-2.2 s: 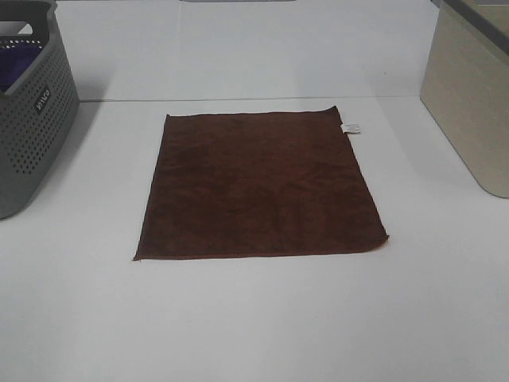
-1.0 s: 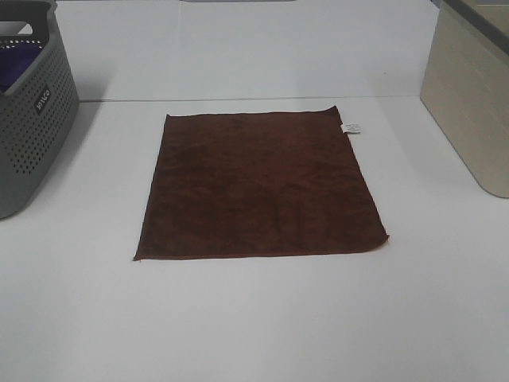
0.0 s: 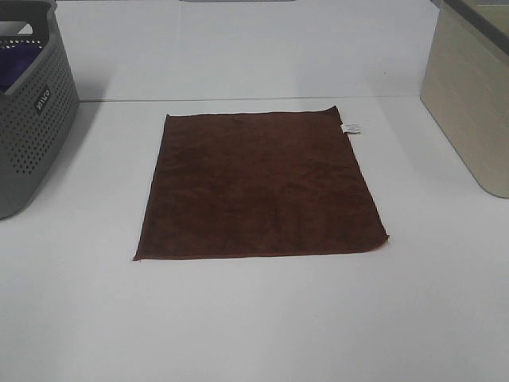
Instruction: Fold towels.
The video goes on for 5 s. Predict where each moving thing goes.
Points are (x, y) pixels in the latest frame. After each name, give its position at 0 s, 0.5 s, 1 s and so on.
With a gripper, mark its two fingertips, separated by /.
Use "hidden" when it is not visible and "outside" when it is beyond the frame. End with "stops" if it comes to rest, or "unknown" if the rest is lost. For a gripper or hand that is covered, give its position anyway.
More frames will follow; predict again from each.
left gripper: outside outside outside outside outside outside outside (76, 215)/(26, 248) (117, 212)/(75, 244) (158, 208)/(125, 240) (176, 222)/(155, 244)
right gripper: outside outside outside outside outside outside outside (427, 196)/(473, 211) (388, 199)/(429, 216) (350, 202)/(386, 220) (339, 214)/(363, 228)

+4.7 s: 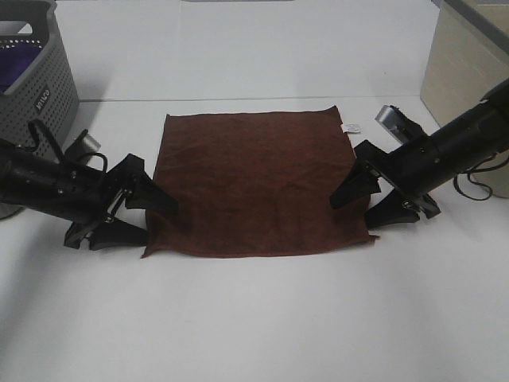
brown towel: (256, 187) (259, 189) (259, 211) (259, 208) (254, 181) (255, 167) (257, 170) (258, 171) (258, 171) (258, 171) (237, 170)
left gripper: (177, 207)/(148, 238) (174, 235)/(161, 250) (161, 276)/(156, 284) (161, 262)/(156, 269) (162, 162)/(157, 167) (178, 129)/(173, 136) (184, 140)/(166, 152) (185, 134)/(146, 153) (178, 150)/(140, 170) (182, 166)/(161, 172) (161, 149)/(148, 153)
right gripper: (332, 203)/(366, 222) (345, 224)/(360, 233) (355, 259)/(362, 264) (355, 233)/(360, 237) (336, 151)/(342, 155) (332, 137)/(339, 141) (327, 136)/(344, 146) (321, 128)/(360, 146) (343, 143)/(385, 159) stops

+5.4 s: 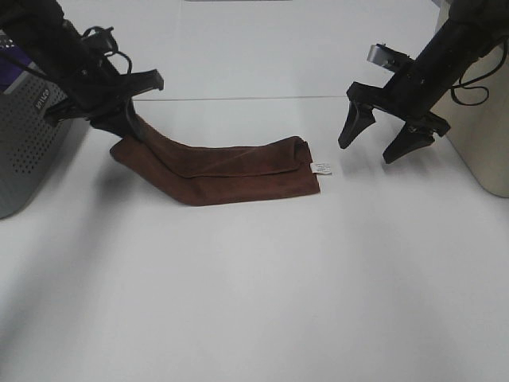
brown towel: (220, 169) (236, 169) (252, 169) (260, 169) stops
left gripper: (144, 135)/(138, 138) (206, 126)/(186, 138) (268, 117)/(234, 138) (275, 92)/(233, 114) (223, 85)/(185, 109) (209, 86)/(171, 109) (208, 90)/(170, 112) (199, 81)/(158, 99) outside outside outside
right gripper: (341, 146)/(386, 161) (338, 146)/(383, 163) (336, 146)/(379, 165) (313, 129)/(351, 155) (256, 113)/(285, 146) (257, 119)/(287, 148) (280, 132)/(313, 155) (316, 106)/(360, 122) (333, 104)/(393, 100) (410, 174)/(475, 164) outside

